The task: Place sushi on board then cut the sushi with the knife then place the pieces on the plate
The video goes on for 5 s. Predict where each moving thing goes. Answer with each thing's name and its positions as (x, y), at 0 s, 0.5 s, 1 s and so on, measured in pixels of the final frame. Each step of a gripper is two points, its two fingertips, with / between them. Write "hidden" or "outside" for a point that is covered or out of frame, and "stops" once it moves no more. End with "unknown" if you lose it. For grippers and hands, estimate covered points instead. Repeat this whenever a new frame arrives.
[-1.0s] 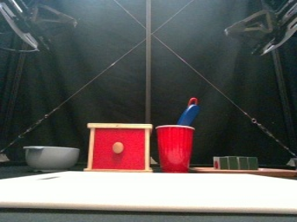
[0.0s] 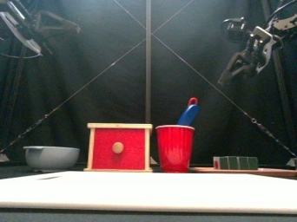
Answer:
green toy sushi roll: (235, 163) (235, 163) (235, 163) (235, 163) (235, 163) (235, 163) (232, 158) (226, 133) (227, 103) (215, 86) (194, 90)
robot's left gripper: (71, 30)/(71, 30) (73, 37)/(73, 37) (73, 39)/(73, 39) (72, 40)/(72, 40) (72, 41)/(72, 41) stops
robot's right gripper: (219, 84)/(219, 84) (222, 111)/(219, 115) (228, 132)/(224, 133) (229, 150)/(225, 149) (227, 160)/(223, 158) (228, 167)/(223, 164) (226, 165)/(223, 163) (218, 134)/(217, 135) (221, 97)/(220, 106) (211, 72)/(208, 90) (191, 76)/(183, 94)

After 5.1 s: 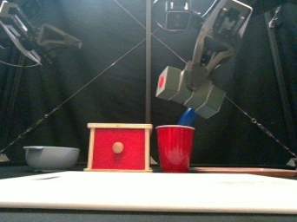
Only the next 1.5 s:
green toy sushi roll: (190, 92) (191, 110) (181, 114) (180, 128)
robot's left gripper: (72, 44)/(72, 44) (71, 45)/(71, 45) (71, 46)/(71, 46) (70, 51)/(70, 51)
robot's right gripper: (189, 80)/(180, 95) (184, 96)/(179, 111) (165, 98)/(177, 119) (159, 114)/(184, 133)

